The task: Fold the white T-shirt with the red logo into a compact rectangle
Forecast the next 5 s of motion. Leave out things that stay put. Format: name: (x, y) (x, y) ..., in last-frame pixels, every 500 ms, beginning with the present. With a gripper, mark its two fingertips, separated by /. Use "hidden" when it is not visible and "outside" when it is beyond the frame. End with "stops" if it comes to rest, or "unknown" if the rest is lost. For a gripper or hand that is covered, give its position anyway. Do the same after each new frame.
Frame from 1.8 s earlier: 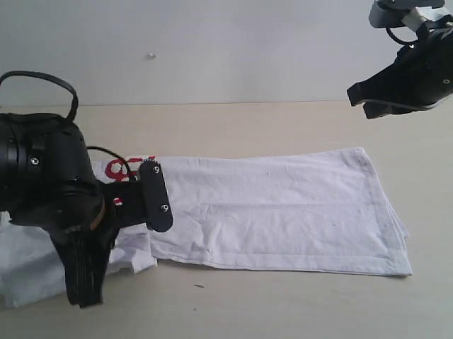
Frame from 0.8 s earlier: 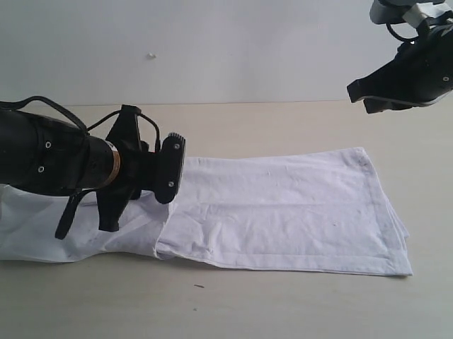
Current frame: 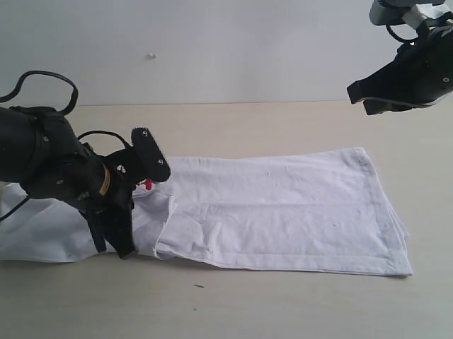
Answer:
robot's left gripper: (127, 213)/(127, 214) (133, 206)/(133, 207) (146, 189)/(147, 189) (153, 171)/(153, 171) (122, 215)/(123, 215) (124, 173)/(124, 173) (96, 155)/(96, 155) outside outside/(12, 188) outside/(27, 191) (7, 203)/(38, 189)
robot's right gripper: (367, 108)/(367, 108) (366, 107)/(367, 107) (366, 107)/(367, 107) (367, 120)/(367, 120) (358, 186)/(358, 186) (358, 182)/(359, 182) (349, 153)/(350, 153) (337, 150)/(338, 150) (337, 151)/(337, 151) (334, 141)/(335, 141) (332, 137)/(332, 137)

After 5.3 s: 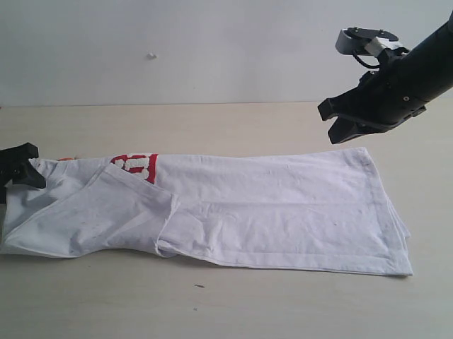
white T-shirt with red logo: (207, 211) (211, 211) (209, 205) (230, 201) (253, 200) (276, 207) (286, 213) (286, 213) (280, 212) (277, 211) (292, 205)
robot's left gripper: (19, 205)/(48, 190) (40, 205)/(44, 202) (39, 153)/(43, 151) (115, 114)/(119, 112) (182, 90)/(187, 88) (274, 123)/(283, 121) (219, 117)/(255, 118) (109, 113)/(144, 118) (109, 110)/(145, 115) (110, 109)/(145, 114) (109, 116)/(143, 122)
robot's right gripper: (331, 138)/(331, 138) (328, 136)/(328, 136) (314, 129)/(335, 130) (317, 90)/(341, 93) (328, 55)/(355, 58) (340, 26)/(371, 30) (347, 109)/(378, 110) (305, 199)/(334, 205) (280, 217)/(309, 220) (267, 219)/(295, 222) (281, 222)/(285, 222)

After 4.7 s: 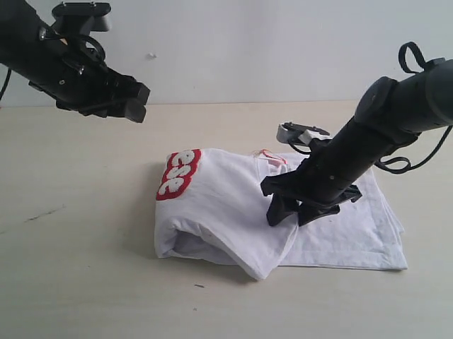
white T-shirt with red logo: (277, 211) (302, 201) (327, 190) (334, 194) (337, 201) (324, 209) (301, 218) (279, 227) (263, 238) (246, 250) (240, 250)
robot's left gripper: (109, 112)/(144, 117) (112, 140)/(143, 148) (127, 148)/(143, 154) (127, 145)/(144, 151) (128, 145)/(144, 151) (129, 151)/(146, 157) (169, 162)/(178, 167) (192, 251)/(193, 251) (161, 291)/(161, 292) (170, 248)/(171, 248) (161, 266)/(161, 266)
robot's right gripper: (265, 222)/(293, 223) (283, 207)/(285, 206) (372, 102)/(374, 101) (421, 132)/(430, 127) (380, 155)/(395, 148) (331, 220)/(332, 219) (255, 234)/(255, 234) (300, 192)/(300, 192) (316, 186)/(318, 186) (303, 217)/(308, 216) (297, 201)/(301, 200)

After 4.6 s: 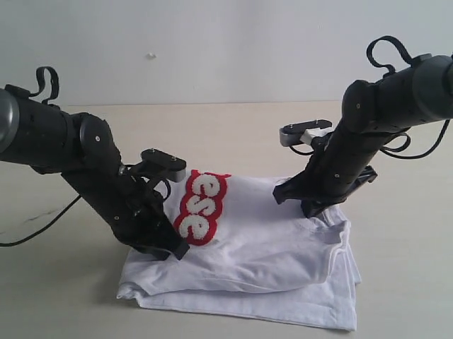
white T-shirt with red logo: (244, 251) (239, 250) (235, 249) (231, 248) stops
robot's left gripper: (168, 256)/(168, 257) (158, 265)/(159, 265) (176, 196)/(176, 196) (180, 203)/(180, 203) (168, 198)/(168, 198) (162, 238)/(162, 239) (158, 196)/(159, 196) (135, 116)/(136, 116) (15, 46)/(16, 46) outside outside
robot's right gripper: (302, 215)/(307, 213) (297, 199)/(302, 197) (293, 210)/(293, 210) (289, 260)/(289, 260) (284, 224)/(284, 223) (284, 274)/(284, 274) (280, 199)/(281, 199) (304, 132)/(304, 132) (443, 12)/(443, 12) outside outside

